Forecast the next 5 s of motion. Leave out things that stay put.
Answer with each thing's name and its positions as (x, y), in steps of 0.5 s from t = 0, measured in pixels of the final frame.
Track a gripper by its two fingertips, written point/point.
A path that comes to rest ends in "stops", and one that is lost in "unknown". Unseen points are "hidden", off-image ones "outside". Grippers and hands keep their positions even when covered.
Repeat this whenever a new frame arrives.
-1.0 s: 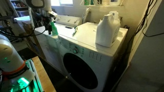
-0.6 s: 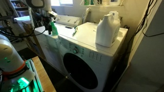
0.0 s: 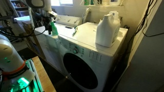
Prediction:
gripper: (50, 34)/(47, 31) (50, 34)/(47, 31) (50, 35)/(47, 31) (54, 40)/(50, 36) (58, 46)/(55, 42) (59, 46)/(55, 41) (64, 50)/(61, 47) (67, 50)/(67, 49) (69, 52)/(69, 52) stops

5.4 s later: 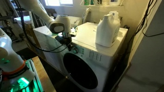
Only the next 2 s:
gripper: (70, 51)/(70, 51) (70, 51)/(70, 51) (69, 52)/(69, 52) (64, 51)/(64, 50) (63, 40)/(63, 40)

